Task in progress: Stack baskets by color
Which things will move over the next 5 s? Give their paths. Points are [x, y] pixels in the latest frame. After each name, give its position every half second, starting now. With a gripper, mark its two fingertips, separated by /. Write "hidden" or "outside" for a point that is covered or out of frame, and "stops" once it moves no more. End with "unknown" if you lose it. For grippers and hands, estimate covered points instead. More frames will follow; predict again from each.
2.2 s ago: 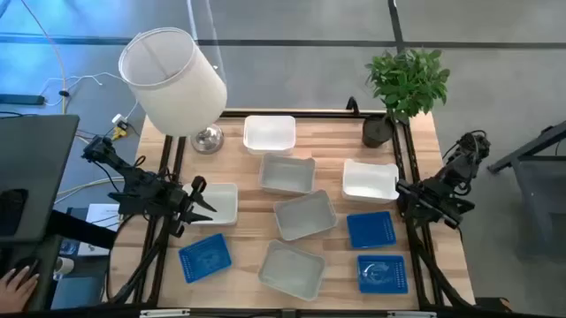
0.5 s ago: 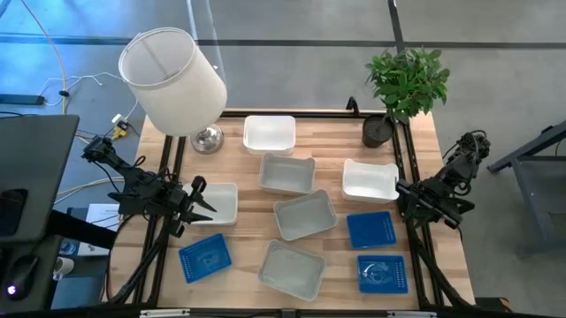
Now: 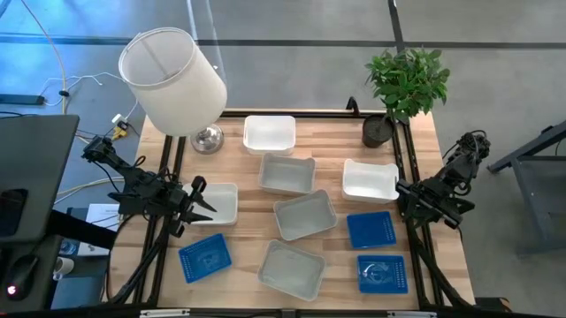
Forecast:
robot's right gripper: [412, 229]/[404, 223] [412, 229]/[404, 223] [412, 229]/[404, 223] [412, 229]/[404, 223] [412, 229]/[404, 223] [412, 229]/[404, 223] [400, 212]/[393, 205] [393, 186]/[389, 178] [383, 194]/[380, 185] [369, 182]/[369, 173] [356, 181]/[358, 167]

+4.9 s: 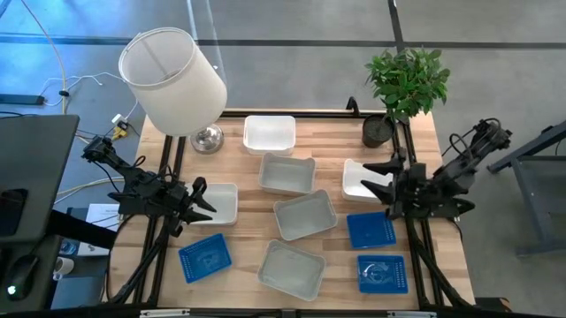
grey plastic basket: [305, 215] [305, 215] [305, 215] [305, 215] [305, 215] [305, 215] [306, 216] [302, 210] [295, 198] [289, 183] [286, 162]
robot's right gripper: [360, 181]/[362, 167] [336, 189]/[338, 174] [319, 218]/[317, 203] [312, 231]/[311, 218] [311, 239]/[309, 226] [309, 242]/[307, 230] [310, 240]/[309, 236] [305, 238]/[305, 237] [293, 226]/[293, 226] [283, 203]/[283, 203] [283, 182]/[283, 182]

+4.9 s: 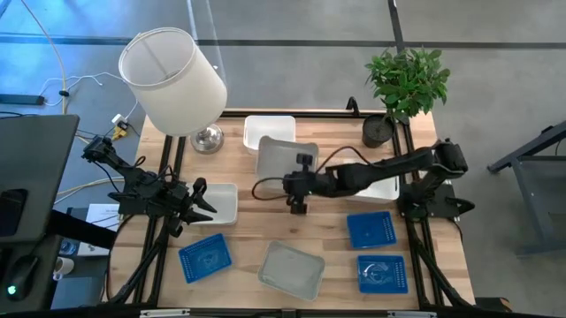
grey plastic basket: [287, 161] [286, 165] [287, 168] [288, 171] stops
robot's left gripper: [216, 213]/[213, 219] [216, 213]/[213, 219] [216, 213]/[213, 219] [216, 213]/[213, 219] [217, 209]/[214, 216] [213, 199]/[211, 206] [210, 189]/[210, 195] [195, 182]/[196, 189] [187, 186]/[187, 192] [190, 183]/[190, 189] [192, 183]/[192, 188]
robot's right gripper: [282, 182]/[282, 182] [284, 185]/[284, 185] [284, 187]/[284, 187] [285, 188]/[285, 184] [280, 188]/[282, 178] [279, 186]/[280, 177] [280, 187]/[281, 178] [281, 192]/[282, 182] [282, 193]/[282, 184] stops

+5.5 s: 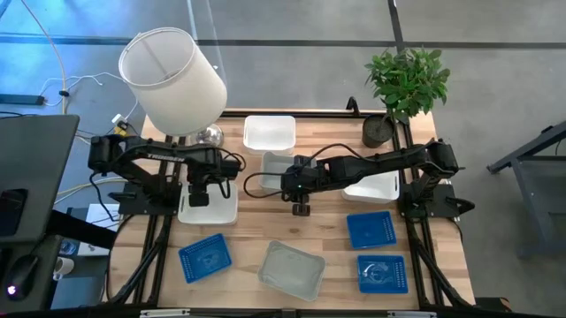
white plastic basket: [209, 203] [210, 202] [212, 201] [212, 197] [217, 196] [227, 199] [227, 205] [226, 211] [229, 213] stops
robot's left gripper: [193, 182]/[194, 188] [195, 185]/[195, 187] [195, 186]/[195, 186] [192, 183]/[192, 183] [195, 184]/[195, 184] [205, 185]/[205, 185] [202, 189]/[202, 189] [206, 198]/[206, 198] [207, 198]/[207, 198] stops
robot's right gripper: [287, 194]/[287, 185] [288, 194]/[288, 185] [286, 197]/[287, 188] [271, 204]/[272, 195] [260, 191]/[263, 182] [255, 182]/[259, 172] [260, 191]/[263, 182] [258, 204]/[261, 195] [258, 200]/[263, 193] [251, 197]/[256, 190] [254, 202]/[260, 195]

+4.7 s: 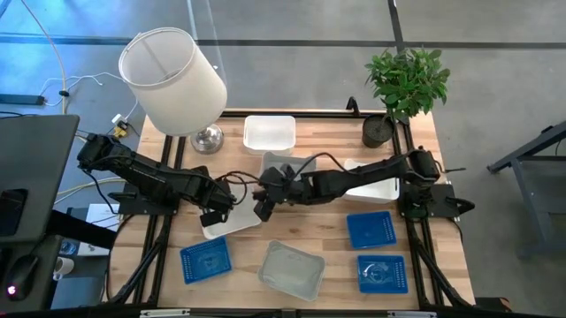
white plastic basket: [231, 211] [232, 211] [235, 212] [238, 213] [239, 212] [239, 216] [237, 218] [238, 212] [239, 203] [240, 193] [243, 166]
robot's left gripper: [210, 197]/[210, 197] [211, 197]/[211, 197] [215, 199]/[215, 199] [219, 200]/[219, 200] [219, 198]/[219, 199] [223, 197]/[224, 204] [222, 199]/[222, 207] [219, 193]/[219, 201] [214, 186]/[214, 194] [212, 184]/[212, 192] [208, 157]/[210, 165]
robot's right gripper: [253, 194]/[258, 186] [254, 204]/[259, 198] [258, 206]/[263, 200] [260, 211]/[266, 205] [264, 206]/[264, 205] [262, 206]/[262, 206] [262, 206]/[262, 206] [261, 205]/[261, 205] [256, 197]/[256, 197] [258, 166]/[258, 166] [263, 151]/[263, 151]

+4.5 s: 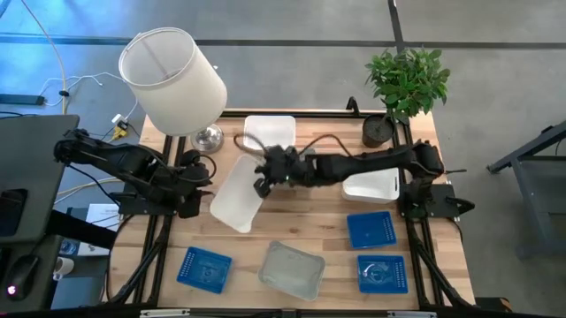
white plastic basket: [240, 193] [243, 166] [253, 138] [267, 109] [268, 117] [269, 120] [270, 125] [272, 126] stops
robot's left gripper: [212, 184]/[212, 192] [208, 157]/[210, 165] [205, 151]/[208, 159] [205, 151]/[208, 159] [204, 151]/[207, 159] [203, 151]/[206, 159] [203, 151]/[206, 159] [203, 151]/[206, 159] [200, 151]/[203, 159] [201, 156]/[203, 164] [201, 162]/[203, 170]
robot's right gripper: [258, 166]/[258, 166] [263, 151]/[263, 151] [281, 124]/[281, 124] [294, 113]/[294, 113] [294, 122]/[294, 122] [295, 126]/[295, 126] [294, 128]/[294, 128] [296, 128]/[296, 128] [294, 126]/[299, 126] [299, 126]/[305, 123] [303, 159]/[307, 154]

